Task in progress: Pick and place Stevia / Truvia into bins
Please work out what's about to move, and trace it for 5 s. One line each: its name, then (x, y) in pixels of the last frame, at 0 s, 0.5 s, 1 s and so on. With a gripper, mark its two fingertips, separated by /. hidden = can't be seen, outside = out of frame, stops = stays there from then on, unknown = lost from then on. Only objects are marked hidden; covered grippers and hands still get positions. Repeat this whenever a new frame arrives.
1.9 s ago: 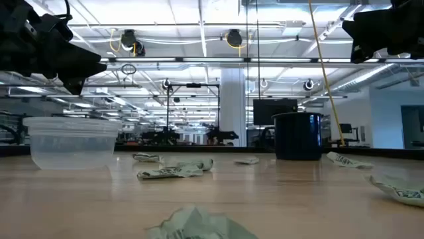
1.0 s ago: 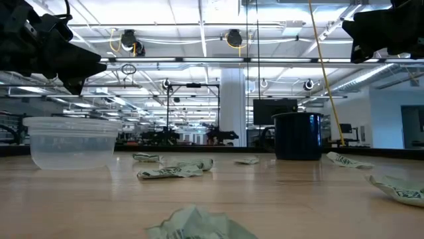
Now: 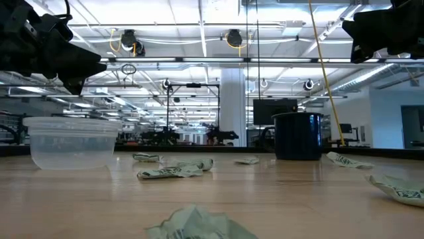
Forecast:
robot's left gripper: (106, 67)/(100, 58) (106, 67)/(100, 58) (106, 67)/(100, 58) (106, 67)/(100, 58) (106, 67)/(100, 58) (106, 67)/(101, 59) (108, 60)/(103, 52) (112, 64)/(111, 57) (112, 44)/(110, 36) (135, 88)/(134, 85) (158, 126)/(155, 126)

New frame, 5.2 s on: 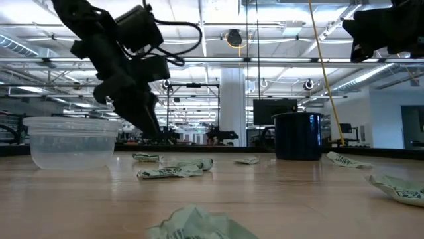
green stevia packet: (147, 158) (150, 158) (156, 152) (123, 106) (86, 136) (82, 157) stops
robot's left gripper: (162, 137)/(159, 137) (161, 161)/(157, 162) (164, 151)/(163, 151) (121, 106)/(121, 106) (99, 134)/(97, 134) (96, 151)/(93, 151) (85, 119)/(79, 118) outside outside outside outside
robot's right gripper: (356, 22)/(346, 28) (356, 21)/(346, 27) (355, 21)/(346, 27) (355, 21)/(346, 28) (356, 20)/(346, 29) (356, 20)/(346, 29) (356, 20)/(346, 28) (356, 17)/(346, 26) (356, 12)/(347, 16) (356, 6)/(348, 8) (356, 5)/(348, 8)

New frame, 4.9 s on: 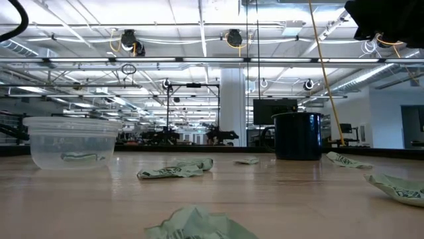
green stevia packet: (348, 161) (348, 161) (348, 161) (348, 161) (348, 161) (348, 161) (348, 161) (348, 161) (348, 161) (354, 161) (356, 157)
robot's left gripper: outside outside (50, 103)/(50, 103) (89, 122)/(87, 121) (76, 146)/(73, 146) (93, 123)/(83, 122) (161, 50)/(157, 52) (166, 54)/(164, 57) (165, 65)/(164, 68) stops
robot's right gripper: (356, 6)/(348, 8) (356, 5)/(348, 9) (356, 7)/(347, 10) (356, 9)/(347, 13) (354, 14)/(345, 19) (334, 33)/(327, 37) (304, 45)/(297, 51) (342, 128)/(336, 128) (329, 152)/(324, 149) (339, 160)/(336, 158) (332, 156)/(332, 156)

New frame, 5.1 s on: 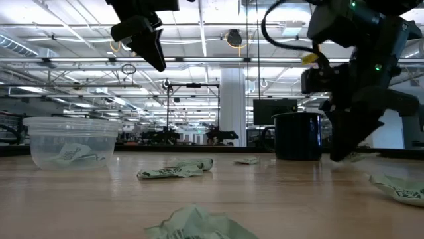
green stevia packet: (356, 156) (382, 91) hidden hidden hidden hidden hidden hidden hidden hidden hidden
robot's left gripper: (165, 67)/(163, 70) (165, 67)/(164, 70) (165, 67)/(164, 70) (165, 68)/(163, 70) (165, 68)/(163, 70) (165, 68)/(164, 70) (170, 65)/(170, 67) (170, 65)/(170, 67) (170, 66)/(170, 67) (173, 64)/(173, 65) (174, 64)/(174, 64)
robot's right gripper: (326, 151)/(326, 151) (363, 94)/(363, 94) outside outside outside outside outside (301, 52)/(302, 55) (252, 108)/(253, 109) (245, 127)/(246, 126) (249, 109)/(250, 107)

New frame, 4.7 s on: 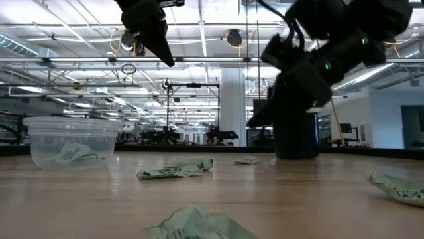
green stevia packet: (247, 161) (247, 161) (247, 161) (252, 160) (261, 161) (265, 162) (268, 162) (268, 150) (327, 122) (419, 104) hidden
robot's right gripper: (246, 118)/(246, 117) (251, 118)/(252, 118) (248, 148)/(250, 143) (254, 154)/(255, 151) (256, 154)/(256, 154) (257, 156)/(258, 154) (267, 157)/(268, 155) (266, 154)/(266, 154) (325, 87)/(325, 87) outside outside

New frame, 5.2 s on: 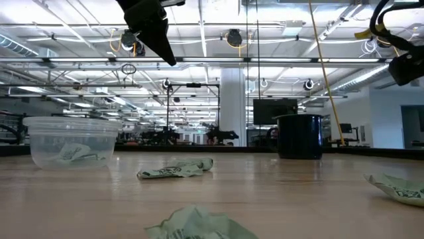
green stevia packet: (193, 165) (193, 165) (193, 165) (193, 165) (191, 162) (169, 144) (116, 103) (84, 124) (79, 139) (82, 147) (83, 149)
robot's left gripper: (175, 63)/(175, 64) (174, 69)/(173, 68) (172, 129)/(166, 130) (190, 142)/(184, 142) (187, 165)/(180, 166) (179, 156)/(179, 156) (125, 82)/(125, 82) (63, 125)/(63, 125) (81, 132)/(81, 132) (91, 132)/(85, 132) (110, 91)/(103, 90)
robot's right gripper: outside outside outside (362, 54)/(360, 57) (336, 33)/(333, 37) (338, 32)/(335, 36) (340, 27)/(337, 31) (339, 22)/(336, 25) (318, 35)/(316, 38) (313, 35)/(311, 37) (286, 35)/(282, 38)

